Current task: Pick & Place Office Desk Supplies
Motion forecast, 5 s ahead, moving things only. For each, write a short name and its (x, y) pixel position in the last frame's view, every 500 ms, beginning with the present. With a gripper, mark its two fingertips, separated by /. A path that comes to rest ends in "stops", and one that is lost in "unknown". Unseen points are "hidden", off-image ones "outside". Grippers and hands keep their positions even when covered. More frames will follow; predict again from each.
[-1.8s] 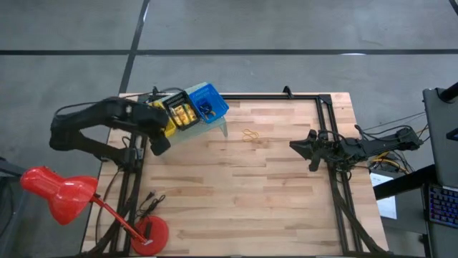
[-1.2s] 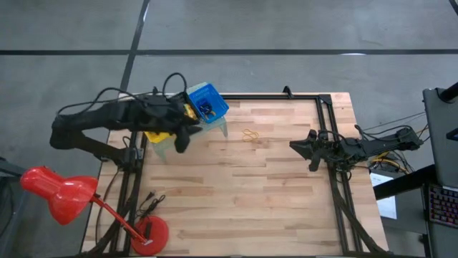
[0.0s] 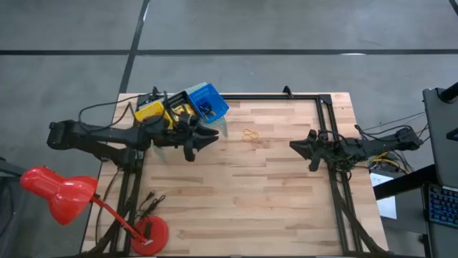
robot's left gripper: (219, 134)/(219, 139) (204, 136)/(202, 142) (177, 134)/(174, 142) (145, 135)/(140, 143) (133, 138)/(128, 146) (136, 141)/(132, 149) (160, 147)/(157, 154) (172, 153)/(168, 159) (176, 156)/(173, 162) stops

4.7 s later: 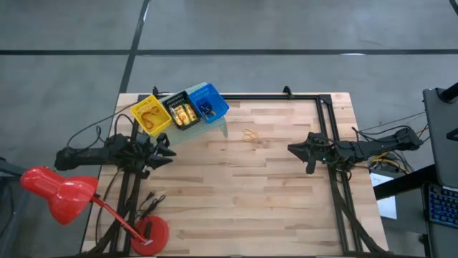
robot's left gripper: (176, 156)/(173, 162) (178, 158)/(175, 164) (178, 158)/(175, 164) (178, 157)/(175, 163) (178, 157)/(175, 163) (178, 157)/(175, 163) (164, 149)/(160, 155) (189, 144)/(186, 150) (229, 144)/(228, 152) (232, 134)/(232, 141) (230, 117)/(232, 124)

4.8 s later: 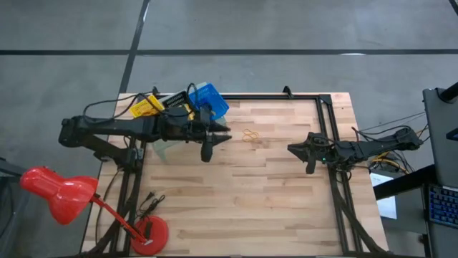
robot's left gripper: (230, 131)/(231, 138) (231, 122)/(236, 129) (254, 128)/(260, 133) (261, 126)/(267, 131) (261, 132)/(266, 135) (261, 135)/(266, 138) (257, 141)/(262, 143) (256, 134)/(260, 137) (250, 134)/(255, 136) (248, 135)/(253, 138) (252, 138)/(252, 138)

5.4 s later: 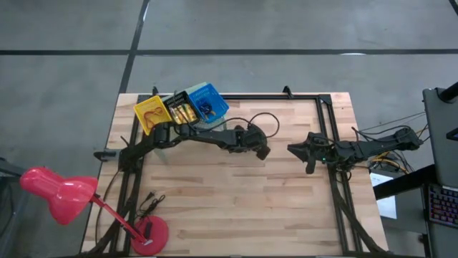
robot's left gripper: (256, 139)/(256, 139) (259, 131)/(259, 131) (250, 135)/(255, 138) (246, 138)/(253, 142) (247, 139)/(253, 143) (248, 141)/(253, 144) (251, 143)/(252, 143) (255, 138)/(255, 138) (258, 133)/(258, 133) stops

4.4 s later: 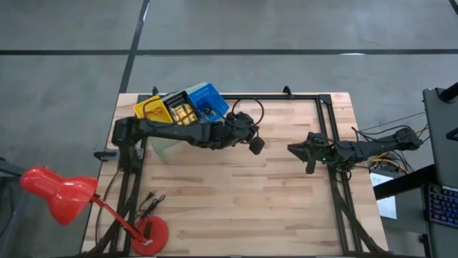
robot's left gripper: (259, 128)/(259, 128) (258, 130)/(258, 130) (259, 121)/(259, 121) (237, 117)/(237, 117) (193, 98)/(193, 98) (159, 93)/(159, 93) (153, 96)/(153, 96) (147, 104)/(147, 104) (146, 112)/(146, 112) (143, 113)/(150, 114) (145, 113)/(153, 114)

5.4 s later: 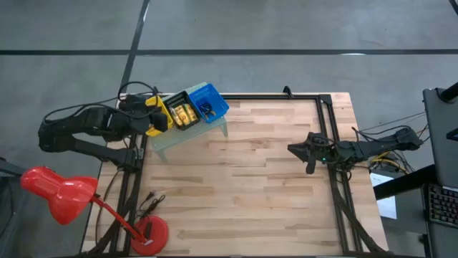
robot's left gripper: (157, 106)/(161, 107) (170, 97)/(170, 97) (183, 99)/(183, 99) (172, 108)/(172, 108) (162, 123)/(162, 123) (164, 130)/(164, 130) (169, 134)/(169, 134) (178, 139)/(178, 139) (176, 138)/(176, 138) (172, 137)/(172, 137) (169, 136)/(170, 136)

